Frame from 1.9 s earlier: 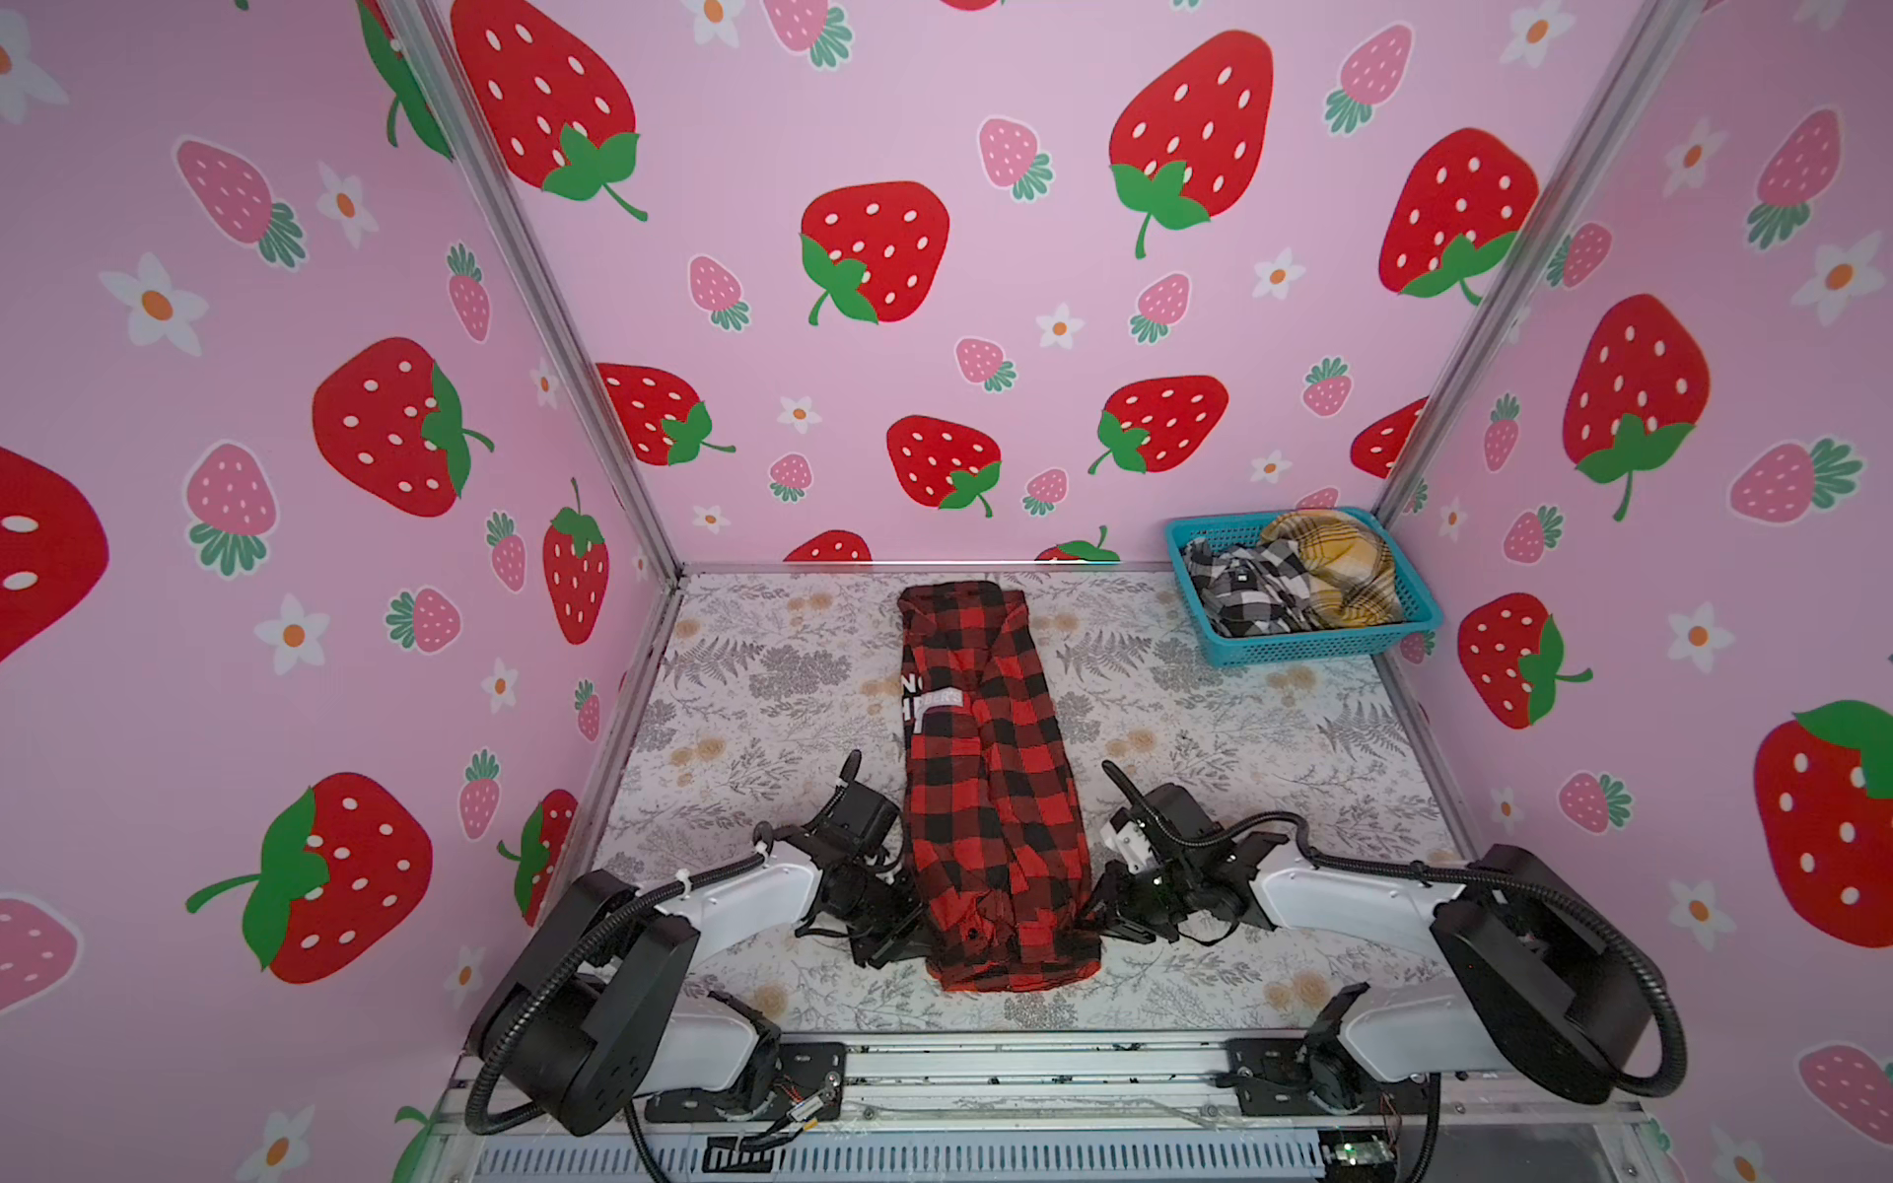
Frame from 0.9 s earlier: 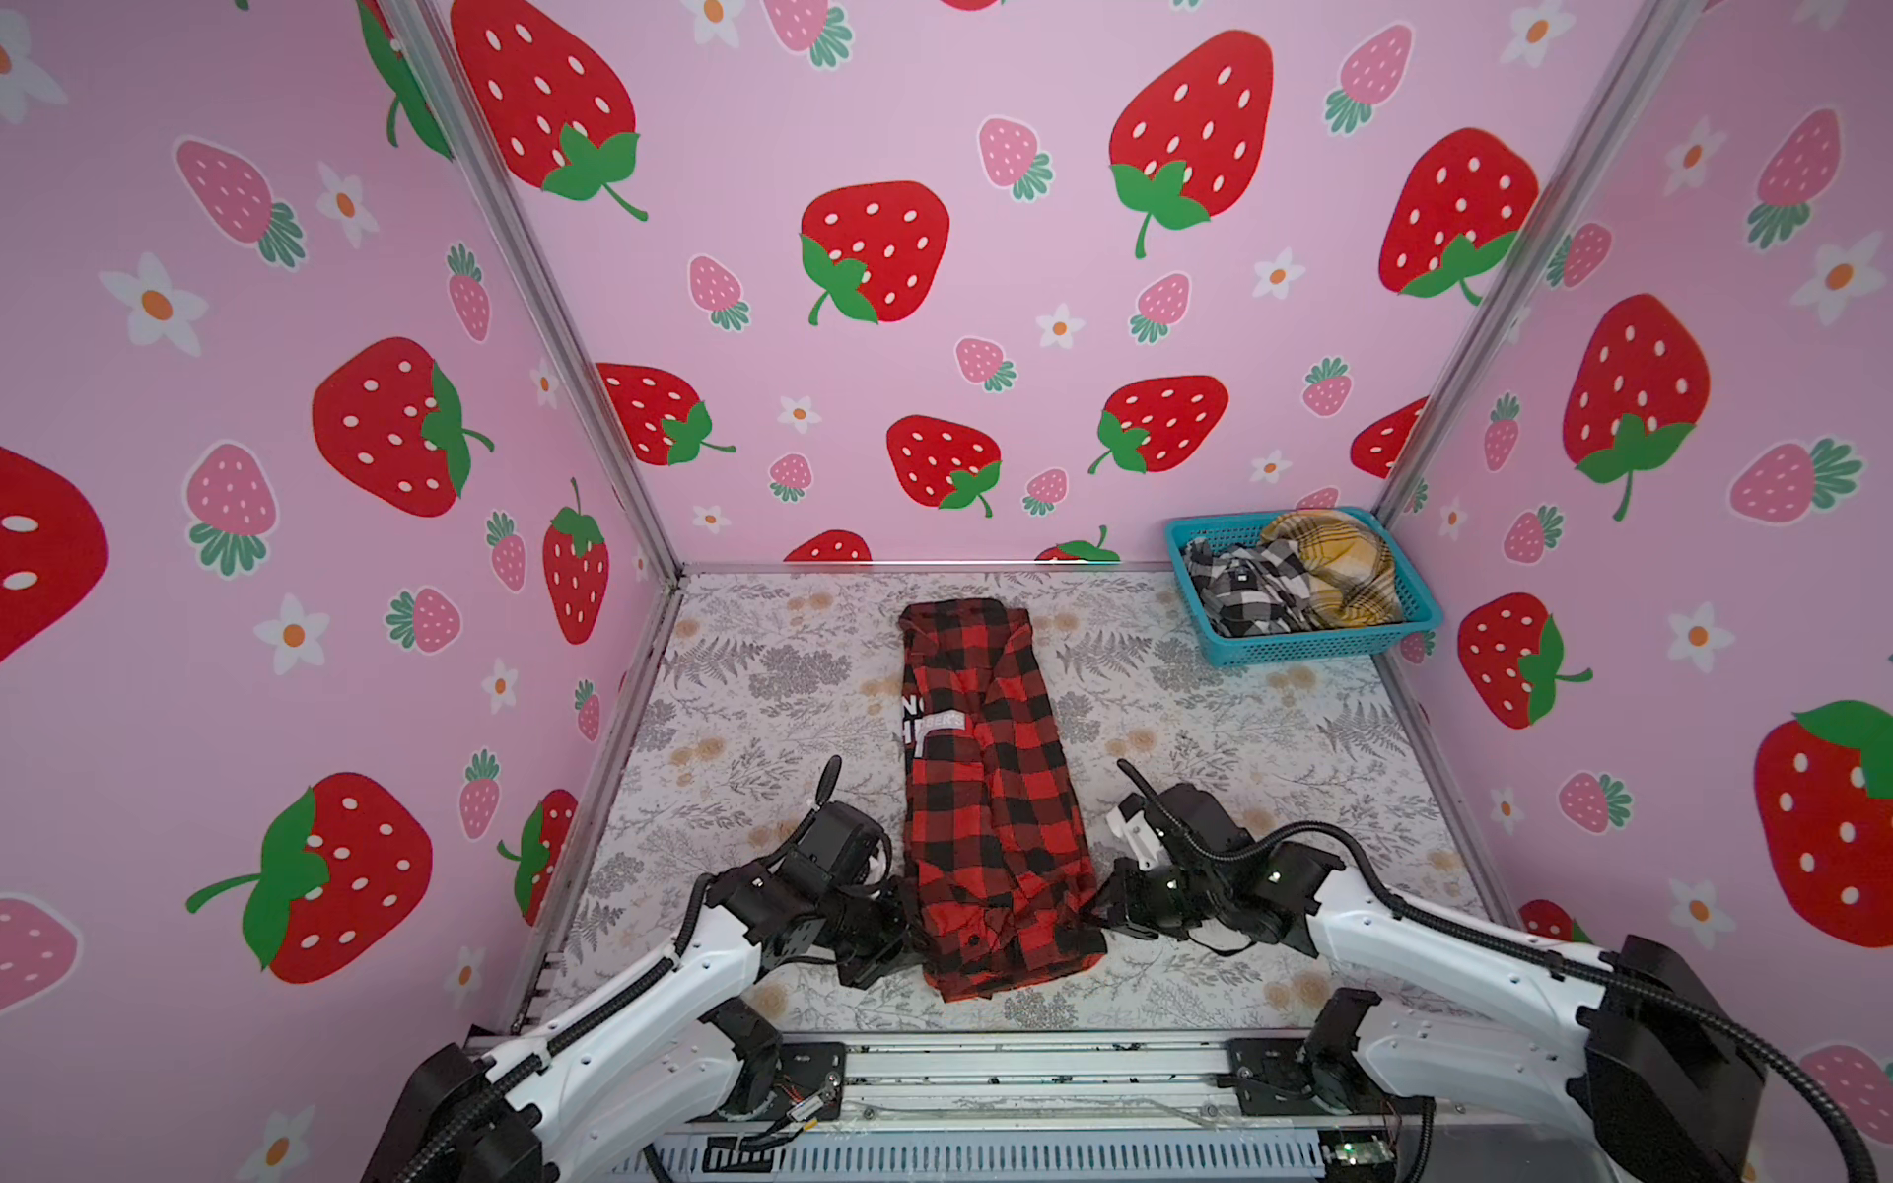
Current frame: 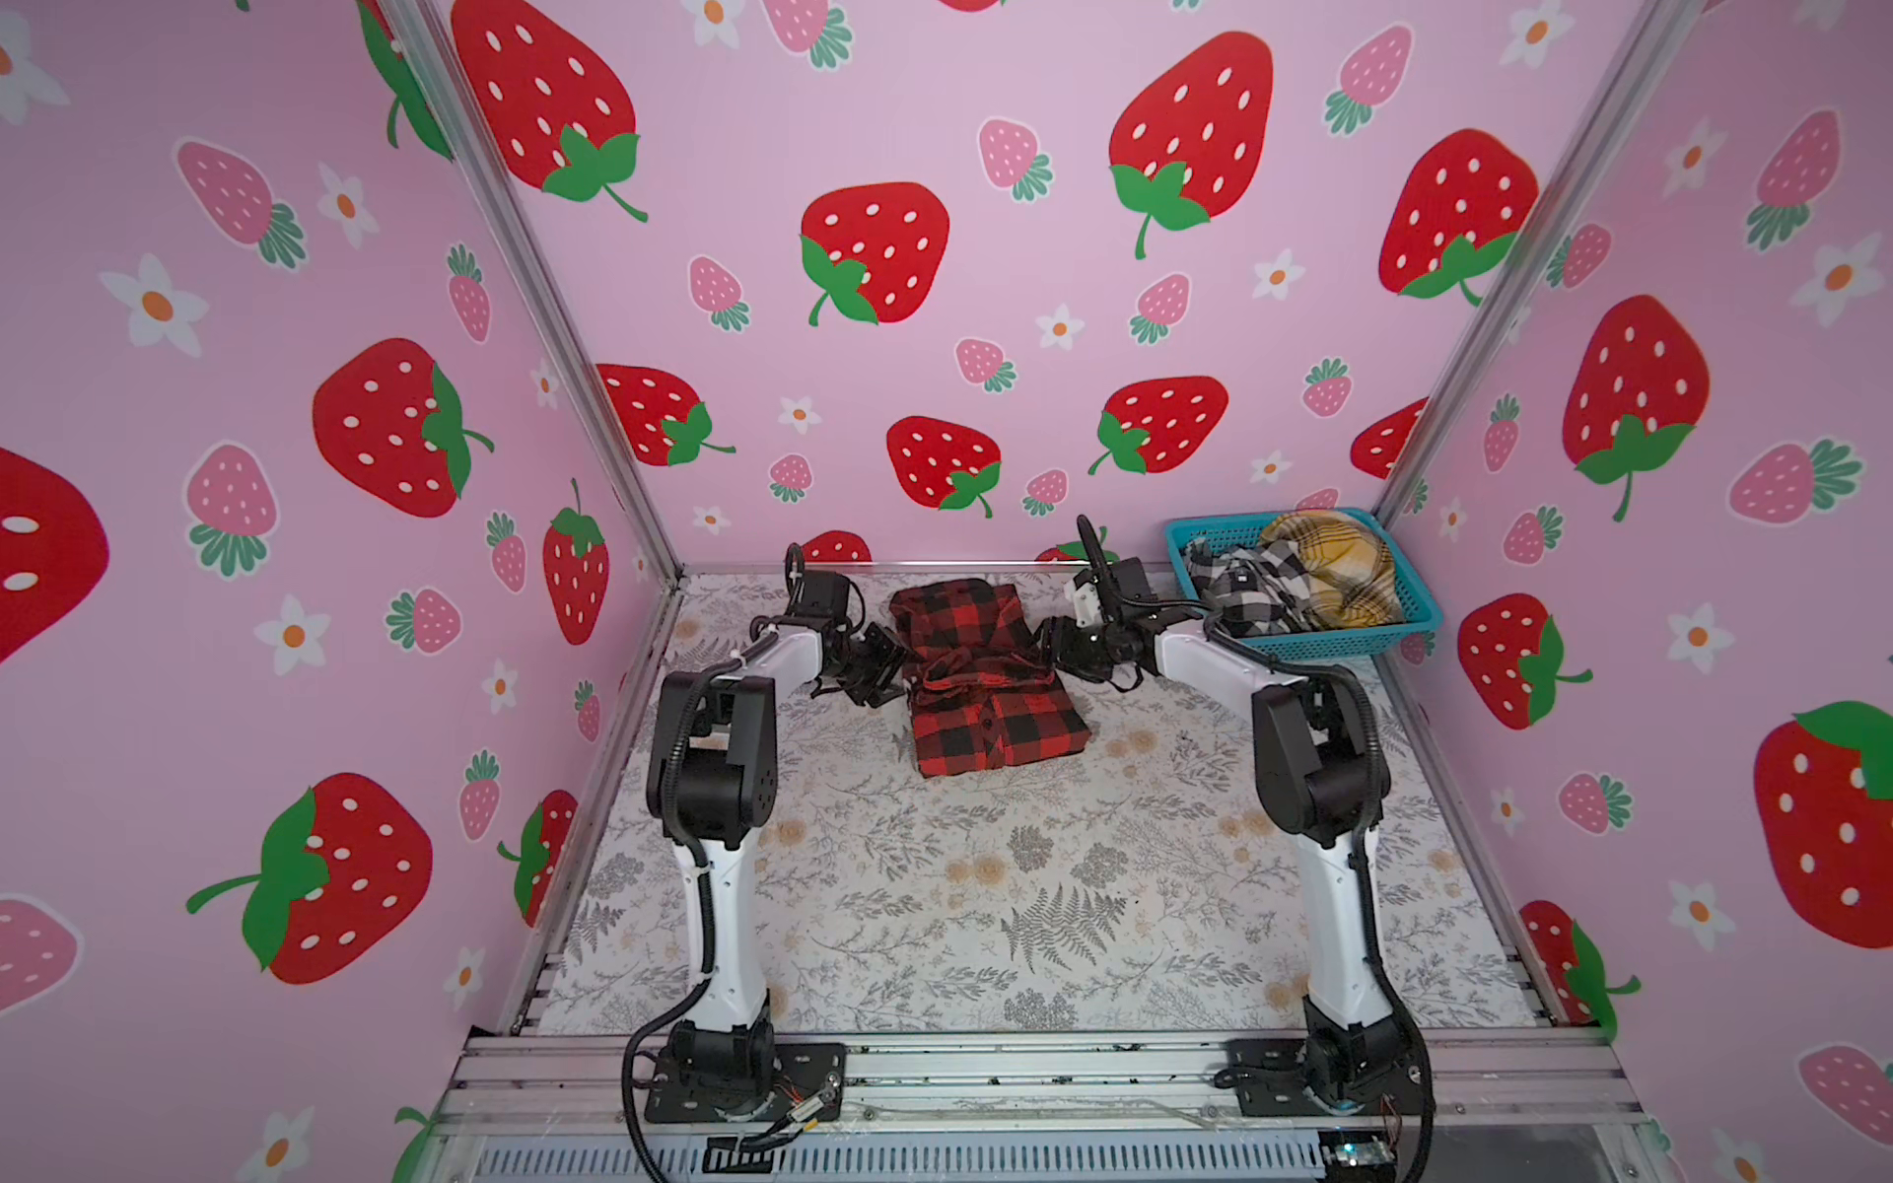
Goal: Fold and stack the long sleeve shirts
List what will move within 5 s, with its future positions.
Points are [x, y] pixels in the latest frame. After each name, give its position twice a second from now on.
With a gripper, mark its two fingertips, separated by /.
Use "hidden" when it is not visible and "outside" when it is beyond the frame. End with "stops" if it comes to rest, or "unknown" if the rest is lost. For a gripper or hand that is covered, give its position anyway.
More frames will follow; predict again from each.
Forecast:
red and black plaid shirt: [982, 683] [982, 683] [988, 692] [978, 744] [975, 735] [973, 731] [986, 760] [1000, 790] stops
robot's left gripper: [908, 686]/[926, 657] [987, 685]/[1003, 672] [988, 746]/[1000, 737] [969, 838]/[982, 828] [946, 714]/[965, 697] [940, 696]/[957, 681] [974, 765]/[985, 757] [952, 771]/[968, 758] [948, 769]/[960, 758] [931, 746]/[953, 729] [944, 913]/[956, 904]
robot's right gripper: [1020, 650]/[1051, 662] [1031, 663]/[1054, 663] [1031, 741]/[1045, 740] [1027, 829]/[1043, 829] [1008, 709]/[1028, 713] [999, 688]/[1024, 690] [1006, 789]/[1024, 790] [1025, 800]/[1041, 801] [1010, 759]/[1022, 762] [1017, 753]/[1033, 755] [1050, 860]/[1071, 861]

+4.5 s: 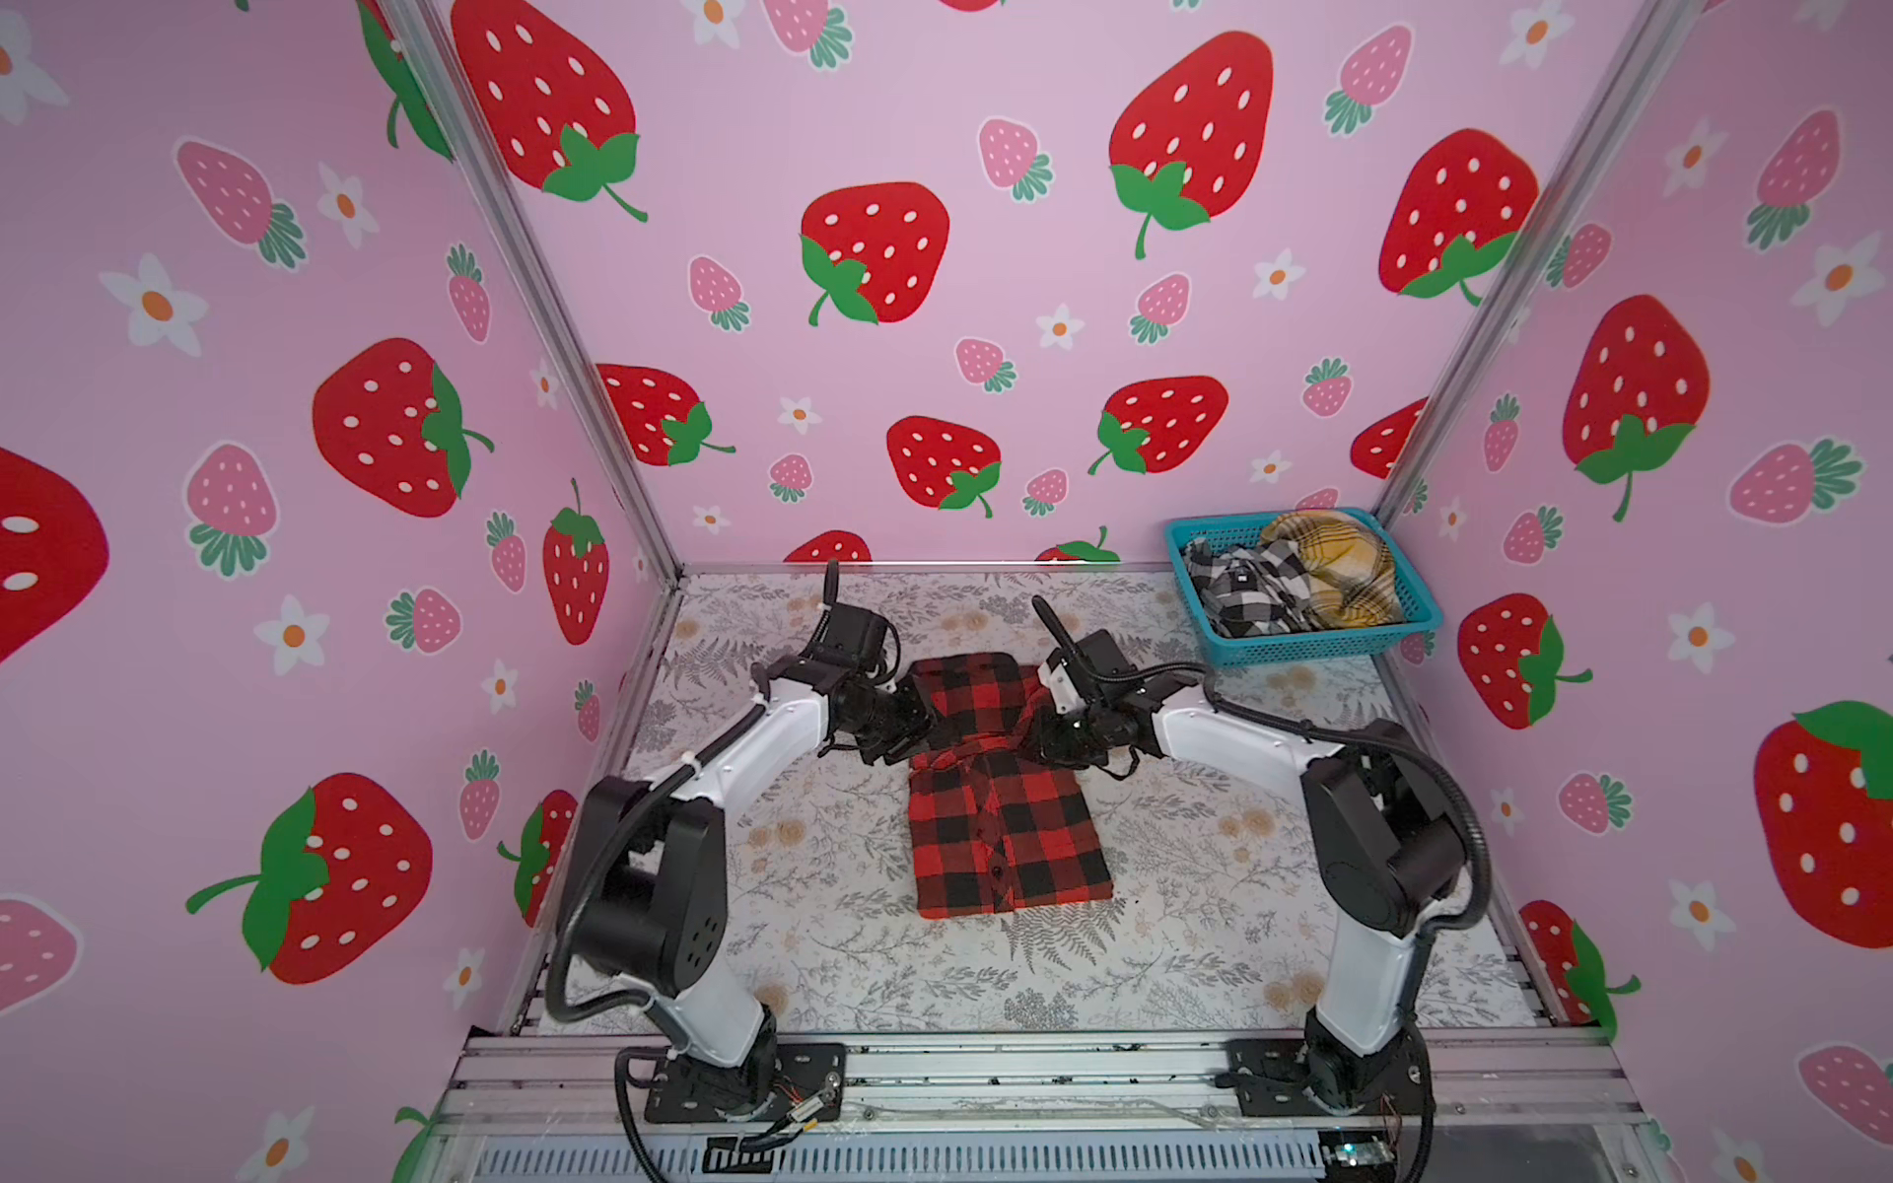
red and black plaid shirt: [997, 793] [994, 800] [1000, 801] [1003, 801] [1003, 801] [1003, 801] [1003, 801] [1002, 800] [1000, 806] [1003, 840] [1007, 812]
robot's left gripper: [931, 746]/[953, 729] [944, 913]/[956, 904] [909, 918]/[939, 895] [890, 951]/[925, 908] [908, 939]/[938, 896] [921, 929]/[940, 900] [927, 920]/[937, 905] [930, 911]/[931, 908] [927, 913]/[927, 912] [921, 943]/[921, 942] [930, 788]/[930, 787]
robot's right gripper: [1017, 753]/[1033, 755] [1050, 860]/[1071, 861] [1068, 881]/[1103, 884] [1087, 898]/[1132, 911] [1079, 894]/[1106, 908] [1088, 901]/[1103, 909] [1091, 904]/[1101, 909] [1096, 900]/[1097, 901] [1095, 893]/[1096, 894] [1106, 921]/[1107, 921] [1076, 772]/[1077, 772]

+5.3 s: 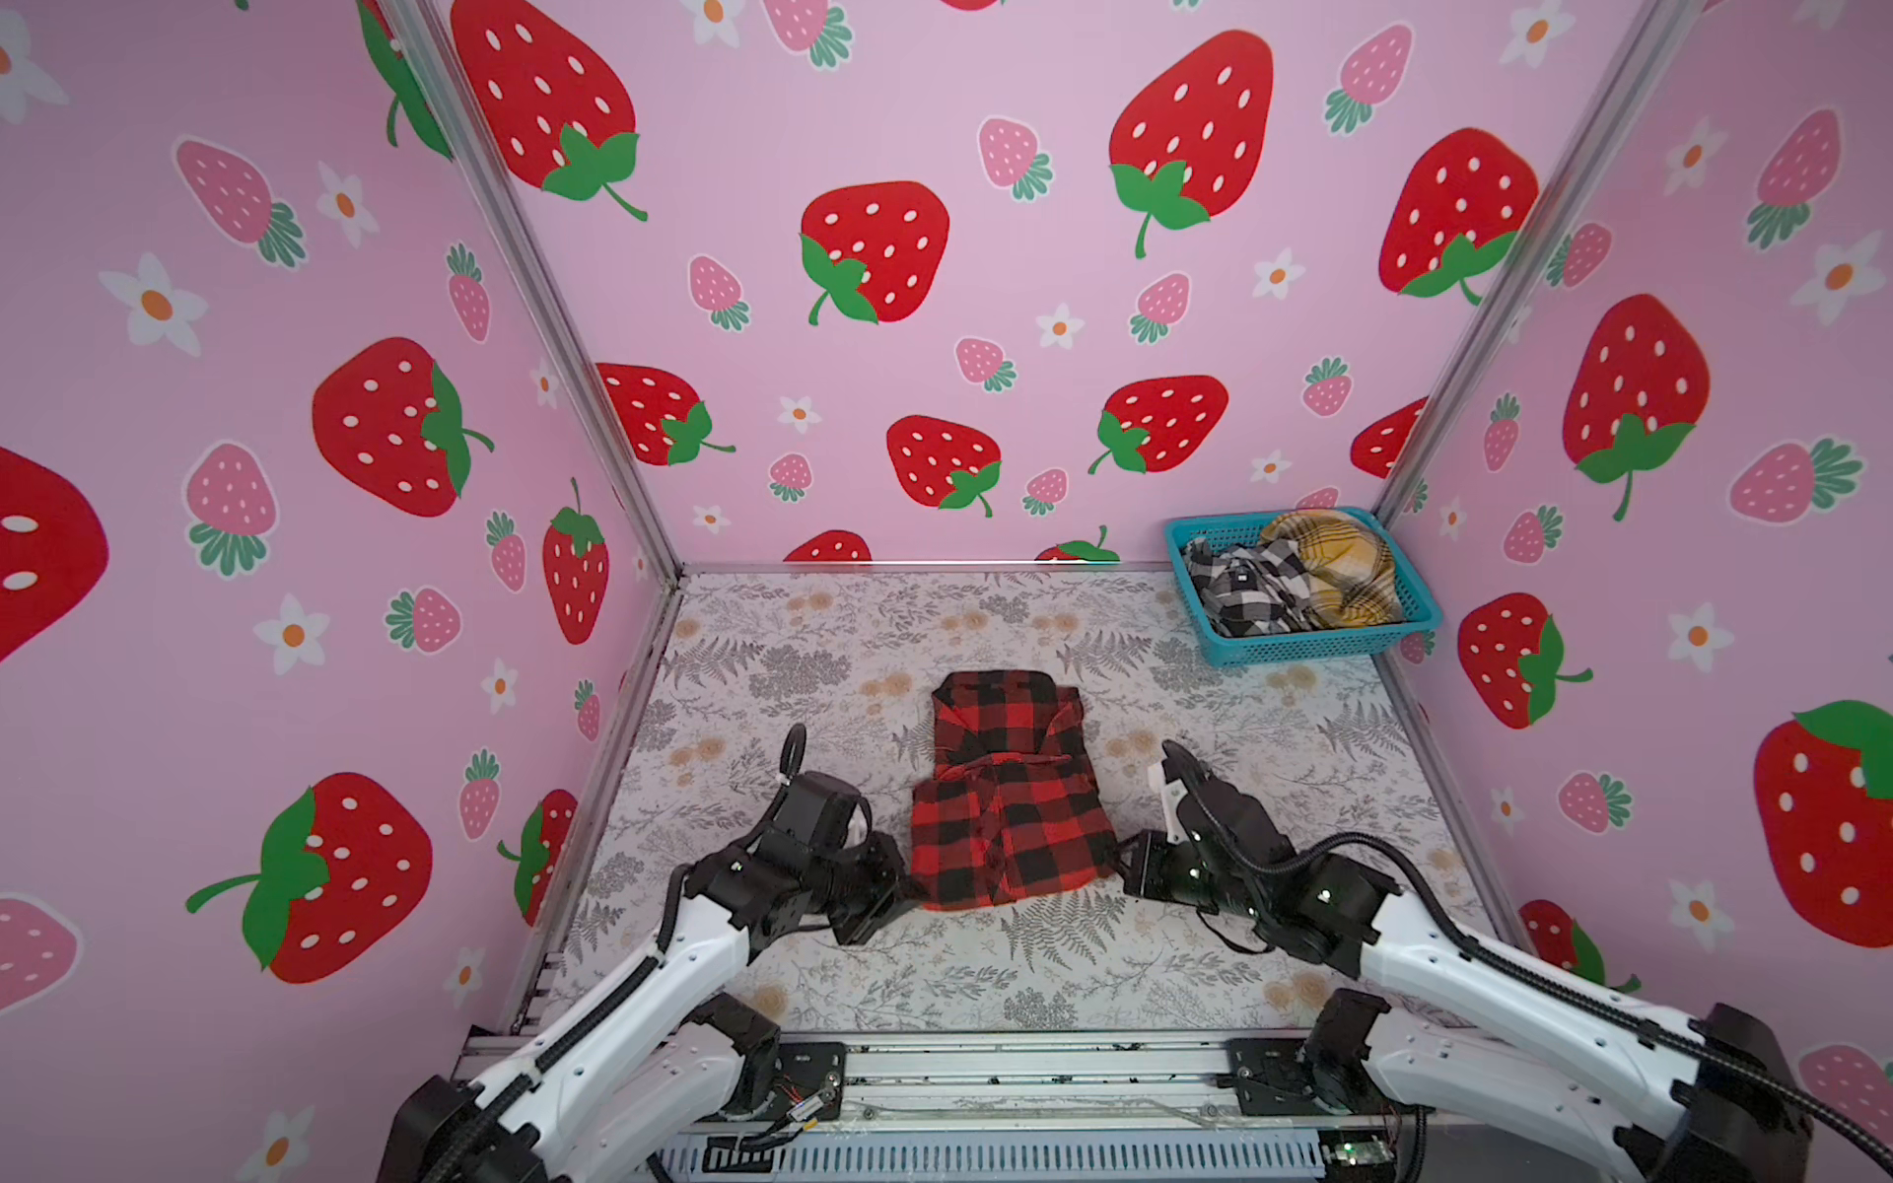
red and black plaid shirt: [1009, 796] [1002, 763] [1002, 683] [1009, 639] [1003, 659] [999, 693] [1003, 713] [1003, 716] [1012, 760] [1020, 802] [1017, 806]
robot's left gripper: [924, 892]/[925, 891] [919, 929]/[919, 929] [946, 599]/[950, 593] [930, 587]/[944, 564] [979, 674]/[990, 661] [968, 863]/[988, 847] [903, 691]/[945, 658] [929, 698]/[962, 678] [959, 737]/[959, 736] [960, 846]/[971, 830] [916, 763]/[942, 735]
robot's right gripper: [1107, 853]/[1108, 854] [1112, 876]/[1113, 876] [1083, 627]/[1093, 632] [1059, 621]/[1099, 630] [1024, 662]/[1054, 662] [1029, 823]/[1057, 819] [1048, 746]/[1084, 751] [1054, 744]/[1087, 753] [1069, 747]/[1077, 750] [1079, 797]/[1109, 803] [1063, 740]/[1093, 747]

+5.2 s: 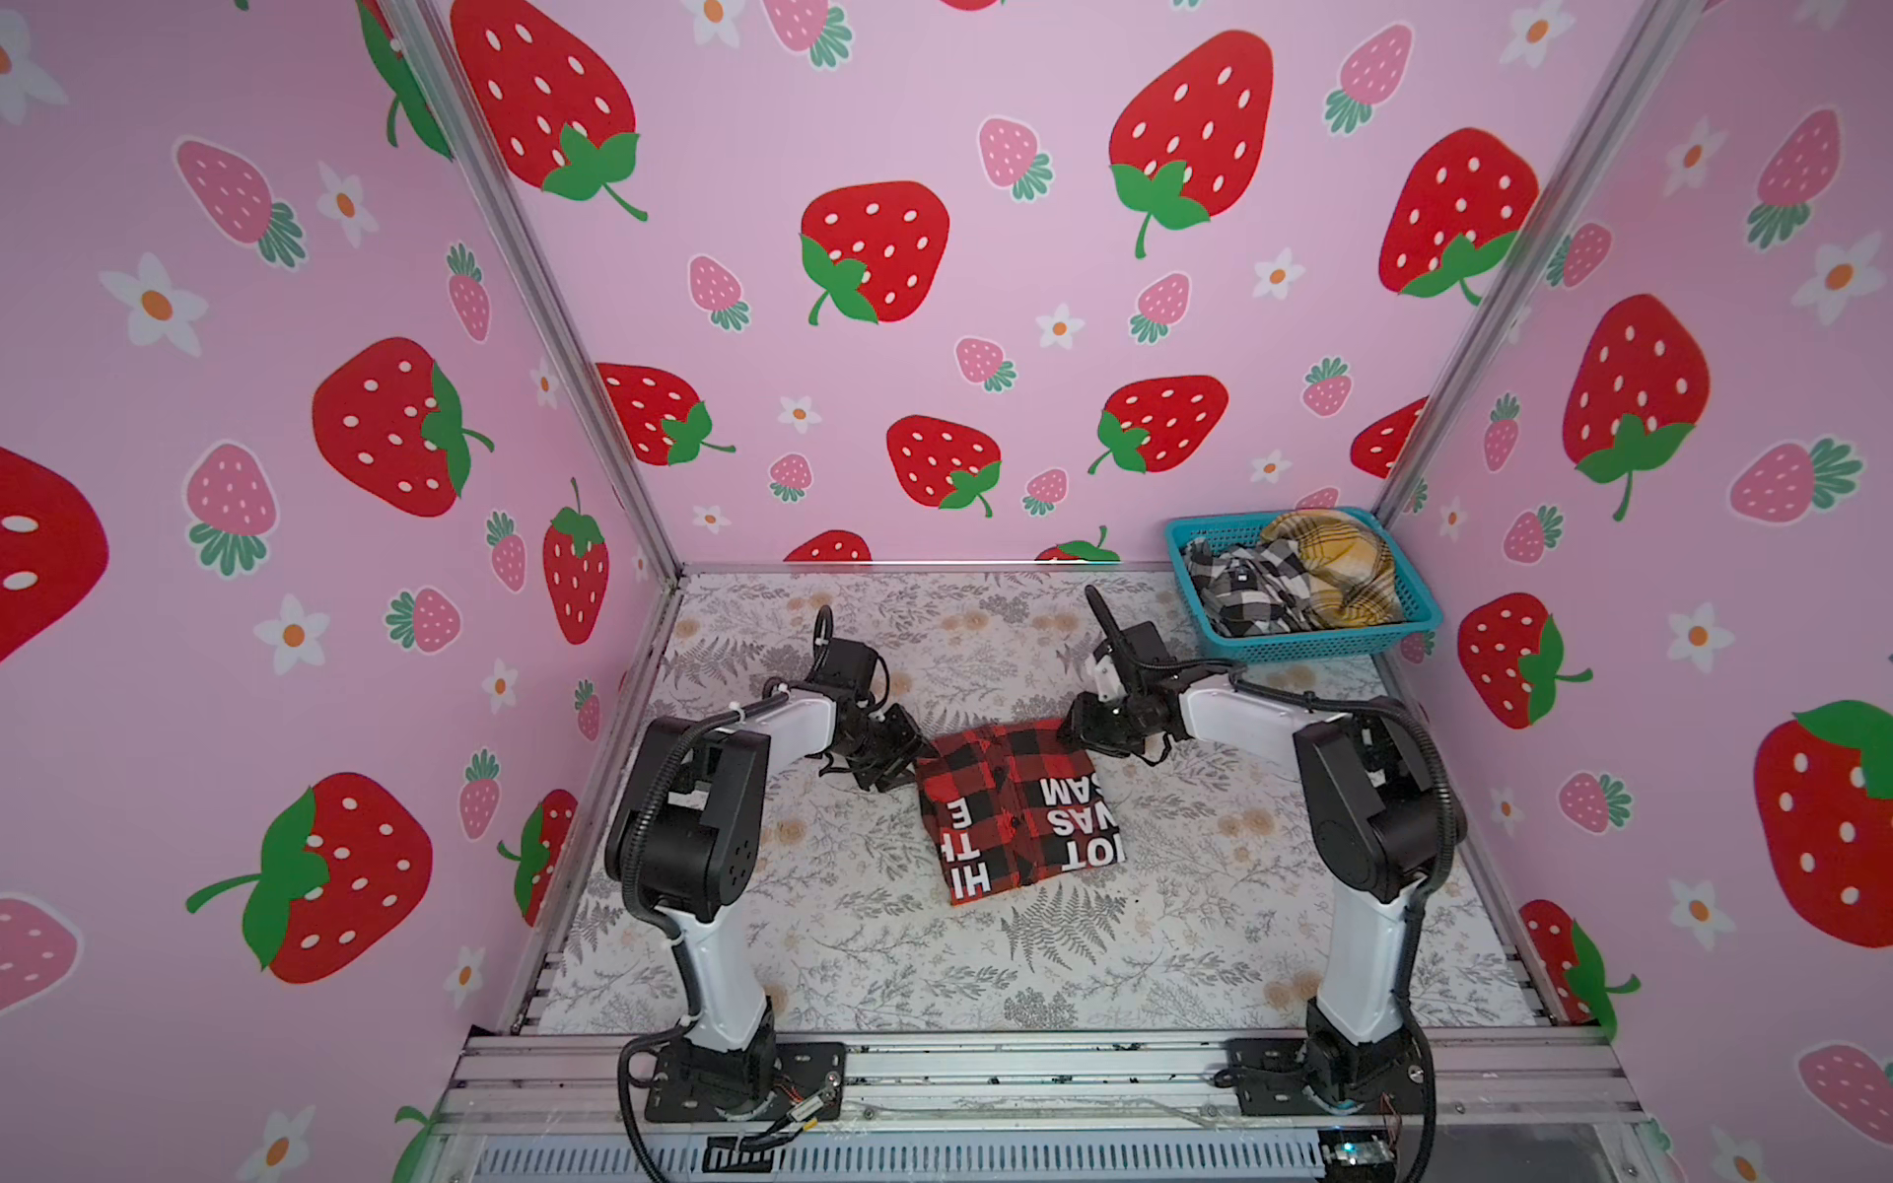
red and black plaid shirt: [1017, 807] [1012, 810] [1009, 837] [1012, 837] [994, 849] [994, 851] [996, 850] [997, 849] [1000, 849] [991, 837] [856, 733]
robot's left gripper: [918, 776]/[939, 755] [923, 759]/[924, 758] [901, 811]/[919, 789] [956, 858]/[956, 857] [933, 869]/[933, 868] [884, 827]/[919, 798] [869, 867]/[915, 823] [920, 862]/[949, 831] [943, 859]/[953, 845] [933, 832]/[936, 829] [822, 685]/[826, 683]
robot's right gripper: [1056, 737]/[1077, 742] [1070, 735]/[1070, 735] [1048, 760]/[1074, 764] [1062, 780]/[1075, 780] [1064, 886]/[1071, 885] [1067, 844]/[1075, 844] [1068, 847]/[1075, 847] [1071, 840]/[1078, 840] [1070, 838]/[1075, 838] [1075, 811]/[1080, 811] [1093, 808]/[1098, 808]

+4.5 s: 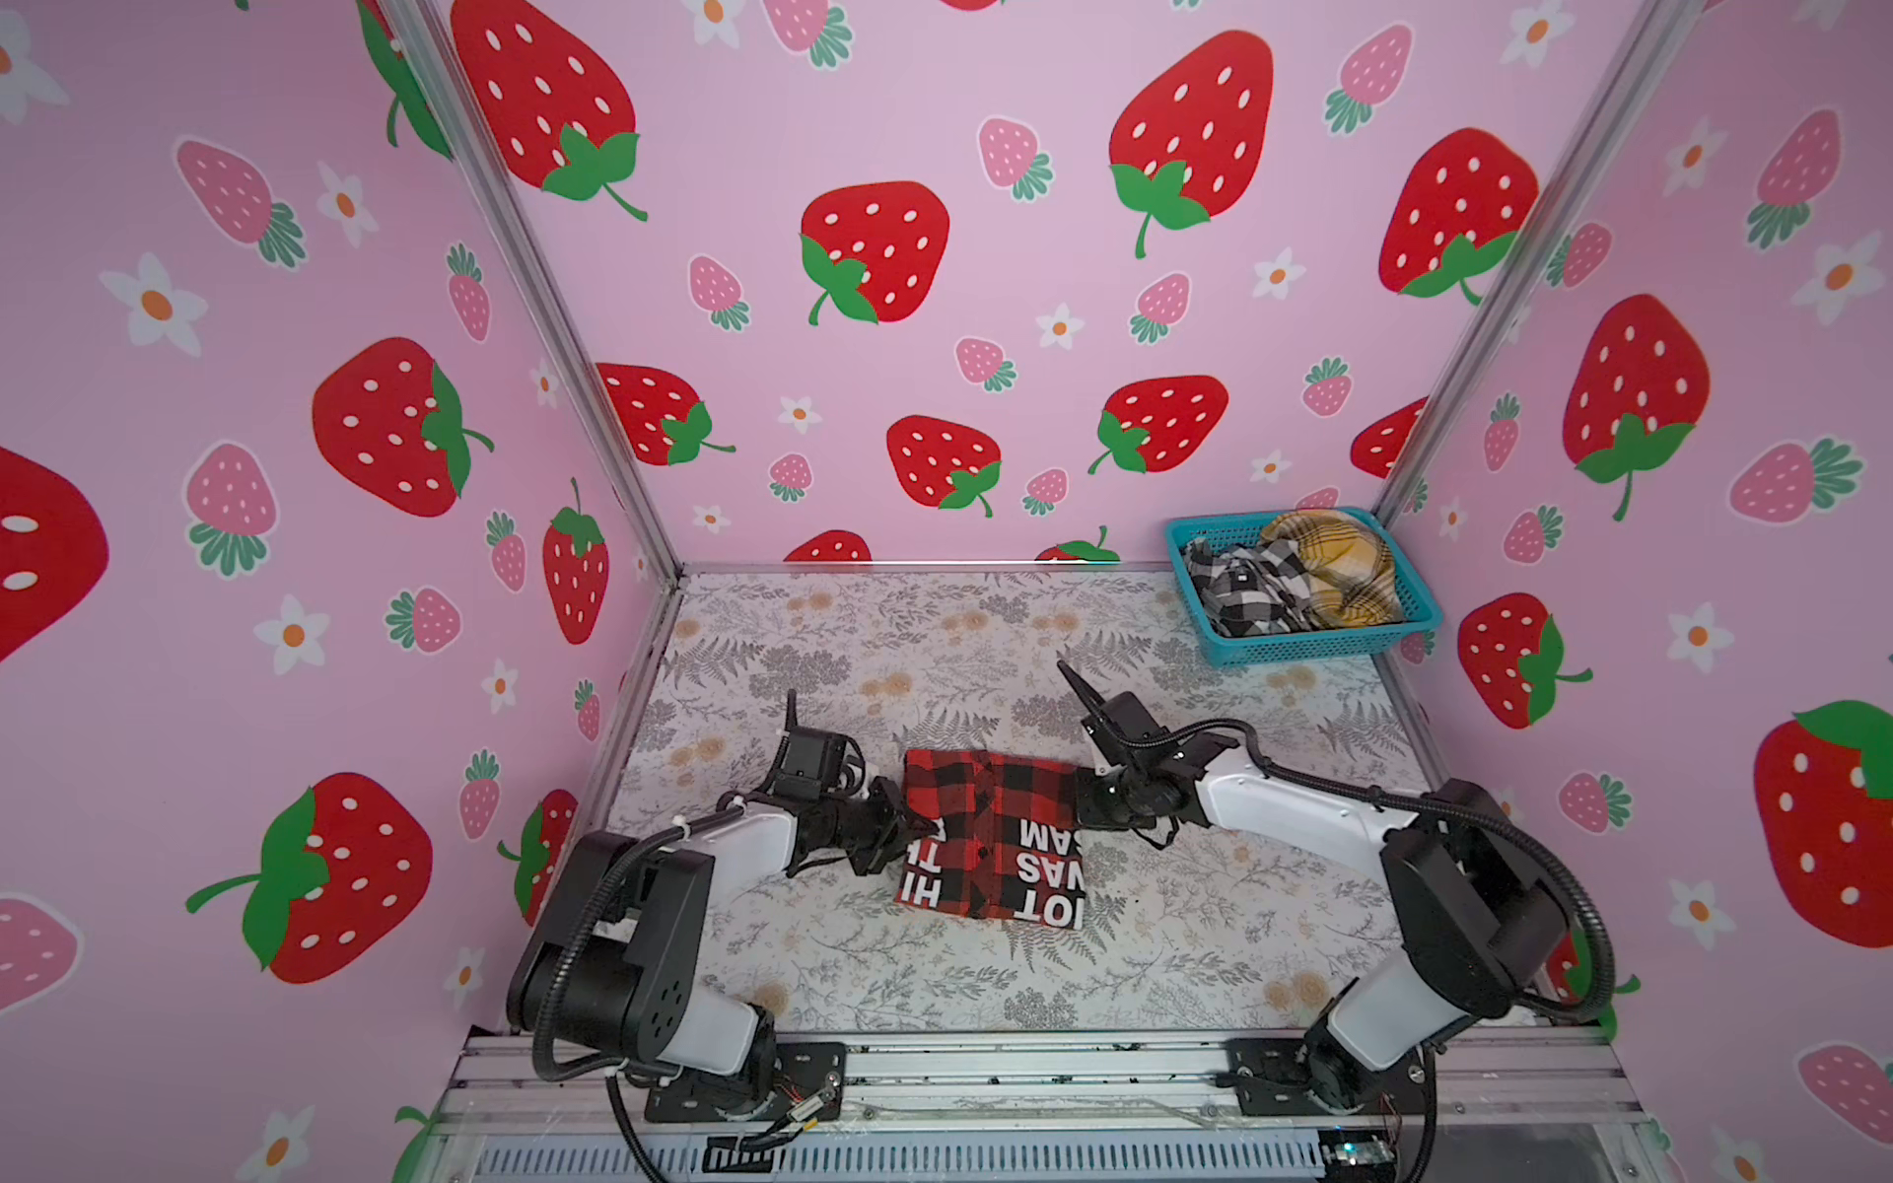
red and black plaid shirt: [991, 837] [856, 733] [913, 794] [935, 807] [930, 810] [946, 837] [946, 840] [956, 853] [960, 842] [955, 813] [950, 793]
robot's left gripper: [933, 832]/[936, 829] [822, 685]/[826, 682] [976, 812]/[1016, 827] [903, 737]/[927, 725] [897, 807]/[904, 802] [866, 814]/[901, 785] [865, 820]/[897, 797] [895, 818]/[898, 816] [910, 801]/[911, 800] [893, 790]/[893, 789] [880, 744]/[899, 732]
robot's right gripper: [1075, 811]/[1080, 811] [1093, 808]/[1098, 808] [1142, 844]/[1167, 850] [1072, 849]/[1108, 852] [973, 824]/[1004, 825] [988, 756]/[1023, 754] [966, 784]/[992, 779] [999, 804]/[1008, 802] [1017, 807]/[1020, 807] [996, 761]/[998, 760] [981, 723]/[1008, 720]

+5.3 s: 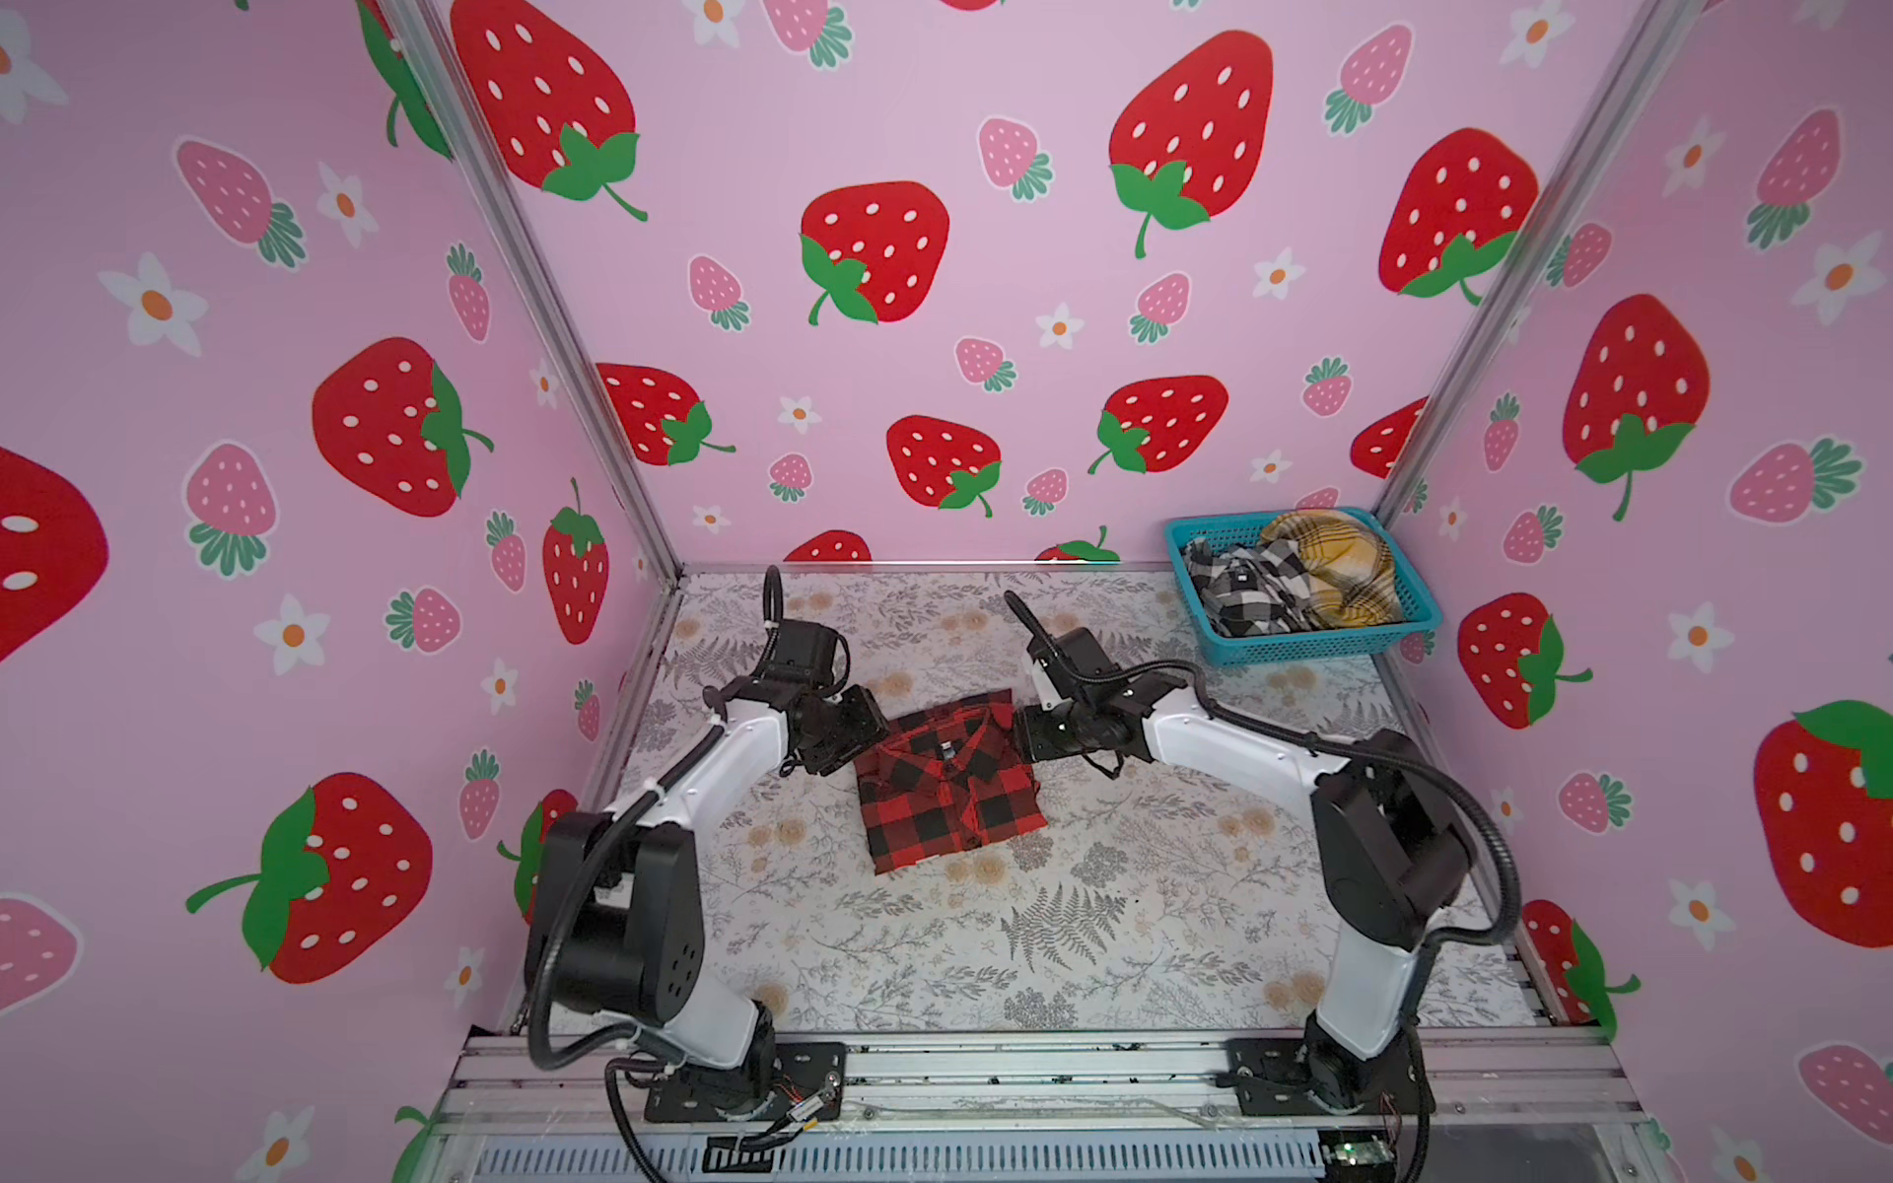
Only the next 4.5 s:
robot's left gripper: [859, 751]/[892, 729] [929, 817]/[934, 814] [926, 792]/[938, 785] [867, 827]/[890, 808] [875, 817]/[896, 798] [875, 817]/[895, 797] [879, 813]/[898, 795] [848, 812]/[871, 794] [884, 821]/[901, 807] [884, 808]/[909, 789]
robot's right gripper: [1010, 740]/[1043, 734] [1003, 777]/[1020, 774] [994, 785]/[1029, 780] [997, 778]/[1031, 775] [980, 784]/[1010, 781] [990, 789]/[1024, 790] [972, 801]/[992, 804] [996, 791]/[1026, 793] [977, 803]/[988, 801] [1007, 802]/[1015, 802]

